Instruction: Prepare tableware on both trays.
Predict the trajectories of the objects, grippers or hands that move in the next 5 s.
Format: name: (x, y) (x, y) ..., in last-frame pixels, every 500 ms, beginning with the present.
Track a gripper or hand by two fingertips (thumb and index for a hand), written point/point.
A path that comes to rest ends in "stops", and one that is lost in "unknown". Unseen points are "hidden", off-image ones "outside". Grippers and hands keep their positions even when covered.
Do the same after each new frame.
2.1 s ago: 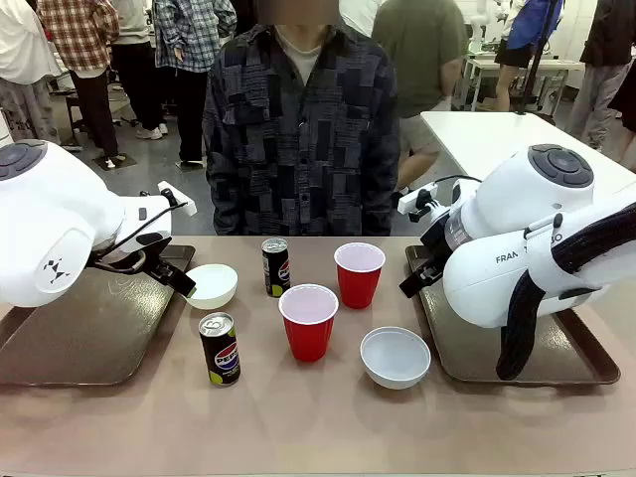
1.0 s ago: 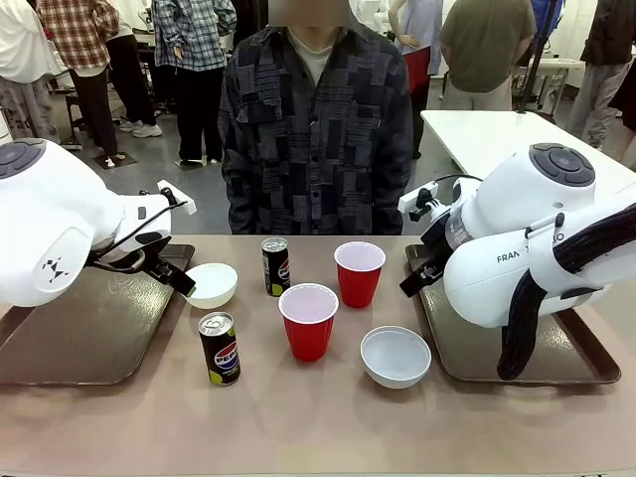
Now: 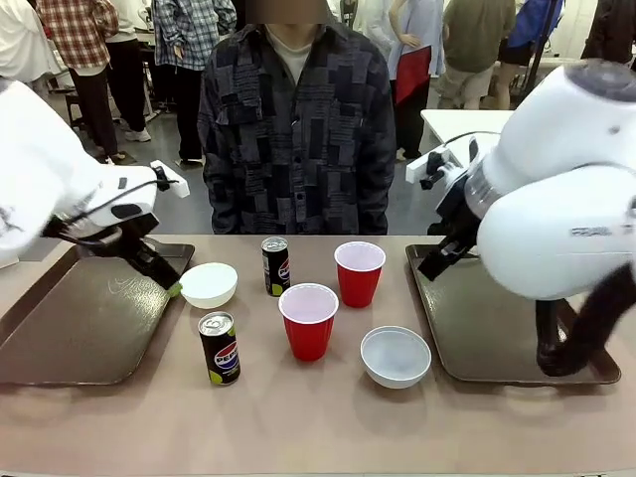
hand on the left: outside outside outside outside outside outside outside outside (238, 226)/(231, 235) (278, 236)/(257, 253) (297, 241)/(278, 257)
robot's left gripper: (174, 291)/(142, 267) (109, 290)/(78, 260) (115, 289)/(85, 265) (69, 251)/(62, 269) (9, 234)/outside outside stops
robot's right gripper: (464, 247)/(428, 275) (524, 253)/(480, 285) (516, 258)/(473, 278) (533, 265)/(514, 242) (579, 292)/(566, 257) (608, 296)/(594, 259) stops

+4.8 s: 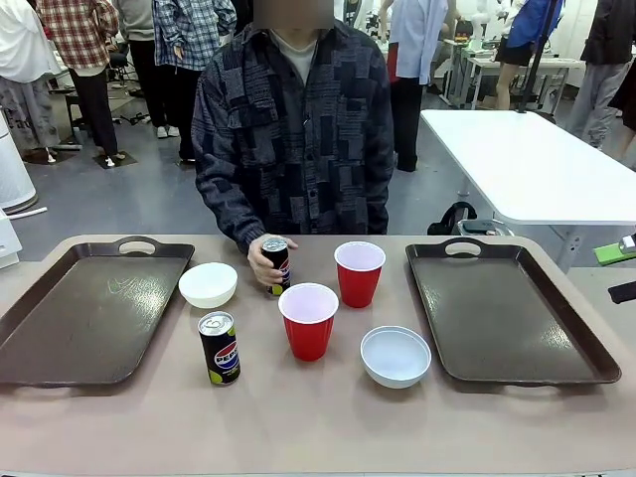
black Pepsi can: (276, 266) (280, 243) (293, 132) (268, 154) (142, 223) (87, 264) (83, 270) stops
pale blue bowl: (396, 357) (396, 357) (396, 357) (396, 357) (396, 357) (396, 357) (396, 357) (396, 355) (395, 349) (395, 348) (397, 305)
hand on the left: (296, 246)/(273, 265) (297, 234)/(286, 243) (296, 110)/(315, 128) (279, 143)/(286, 152) (158, 217)/(133, 218) (96, 261)/(65, 257) (87, 221)/(77, 216) outside outside outside outside
robot's right gripper: (612, 297)/(597, 260) (608, 296)/(590, 261) (551, 312)/(499, 293) (488, 355)/(430, 346) (478, 350)/(421, 341) (461, 341)/(407, 338) (451, 341)/(412, 342) (432, 344)/(416, 344) (424, 345)/(422, 345) (426, 343)/(424, 343) (434, 303)/(432, 302)

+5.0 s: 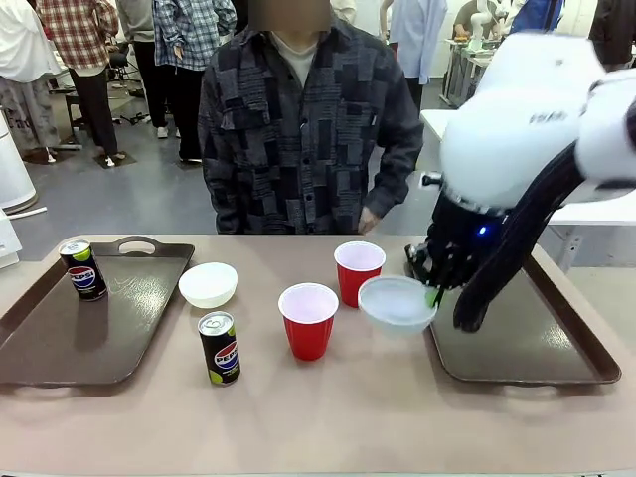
red plastic cup: (359, 273) (359, 273) (362, 264) (408, 249) (463, 257) (479, 267) stops
pale blue bowl: (397, 305) (449, 273) (480, 258) (488, 252) (493, 279) (497, 298) (485, 304) (479, 319) (481, 325) stops
hand on the right: (360, 229)/(364, 234) (359, 237)/(389, 253) (351, 243)/(385, 261) (387, 241)/(428, 251) (436, 259)/(483, 254) (461, 240)/(487, 236) (444, 230)/(453, 230) outside outside outside outside
robot's right gripper: (434, 303)/(432, 302) (486, 272)/(484, 272) (526, 259)/(524, 259) (518, 256)/(516, 255) (529, 300)/(527, 300) (539, 302)/(537, 301) (516, 308)/(514, 308) (526, 320)/(496, 314) (535, 322)/(495, 314) (555, 312)/(499, 302) (573, 292)/(510, 282)

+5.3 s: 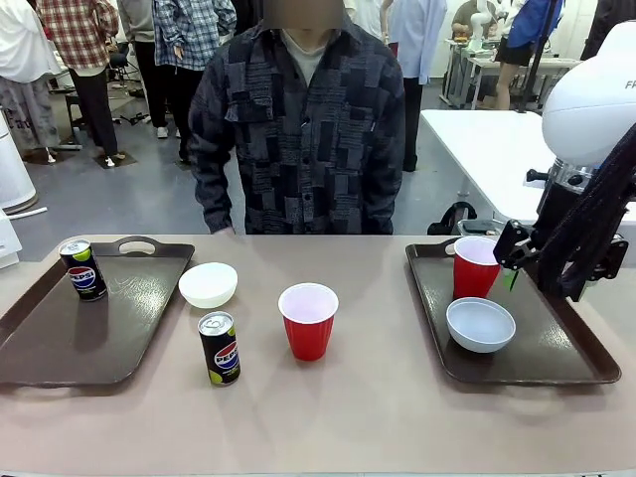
red plastic cup: (308, 321) (308, 321) (308, 321) (307, 320) (304, 289) (294, 138) (299, 154) (274, 187) (156, 265) (106, 289) (106, 292)
hand on the left: (236, 238)/(228, 247) (260, 219)/(252, 234) (297, 256)/(272, 286) (326, 288)/(285, 330) (313, 265)/(292, 296) (279, 140)/(324, 152) (286, 148)/(308, 159) (269, 173)/(262, 187) (176, 250)/(130, 271) (144, 278)/(96, 282) (155, 278)/(119, 258)
robot's left gripper: outside outside outside (19, 223)/outside (85, 223)/(33, 213) (107, 217)/(56, 206) (150, 221)/(103, 214) (166, 242)/(125, 238) (14, 285)/outside outside (11, 279)/outside
robot's right gripper: (571, 298)/(509, 288) (571, 299)/(509, 289) (586, 294)/(529, 277) outside/(623, 200) outside outside stops

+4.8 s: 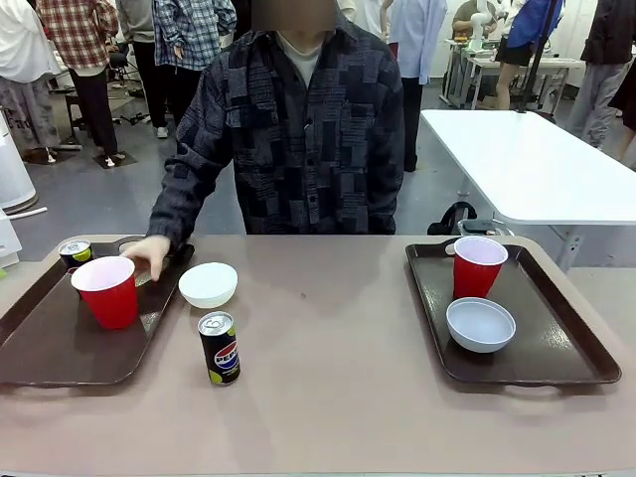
black Pepsi can: (220, 349) (220, 349) (220, 349) (220, 349) (220, 349) (220, 349) (220, 349) (220, 349) (220, 349) (224, 336) (249, 274)
hand on the right: outside outside outside outside outside outside outside (313, 241)/(320, 249) (259, 279)/(273, 301) (212, 306)/(231, 341) (241, 253)/(256, 287)
robot's left gripper: outside (63, 268)/(23, 259) (120, 264)/(76, 251) (118, 263)/(74, 250) (133, 285)/(93, 271) (154, 283)/(116, 268) (176, 281)/(139, 266) (193, 279)/(157, 264) (203, 280)/(167, 268) (199, 283)/(164, 271) (198, 288)/(166, 278)

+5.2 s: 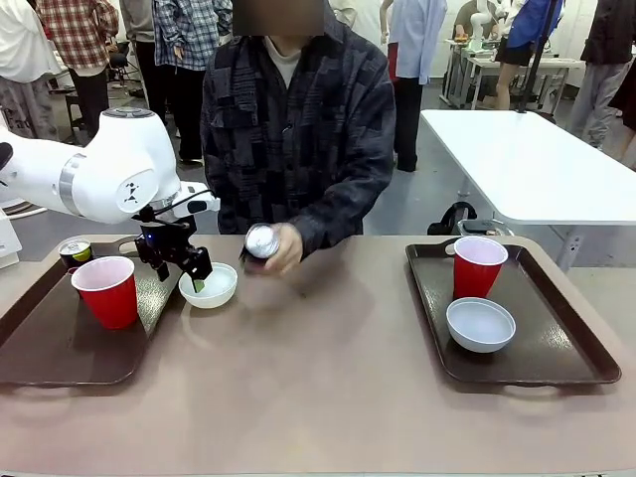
black Pepsi can: (258, 249) (299, 132) (313, 145) (374, 201) (439, 237) (440, 242) (440, 247) stops
white bowl: (208, 285) (208, 285) (207, 290) (193, 289) (163, 282) (121, 284) (80, 286) (41, 290) (21, 301) (29, 311) (43, 322)
hand on the right: (253, 232)/(266, 265) (315, 121)/(281, 136) (318, 129)/(296, 144) (356, 191)/(369, 194) (424, 235)/(444, 236) outside outside outside outside outside outside
robot's left gripper: (195, 290)/(169, 282) (189, 289)/(177, 285) (185, 289)/(179, 287) (182, 279)/(180, 278) (134, 268)/(132, 268) (54, 275)/(53, 274) (49, 275)/(47, 274) (22, 279)/(20, 278) outside (1, 304)/outside (17, 316)/(15, 315)

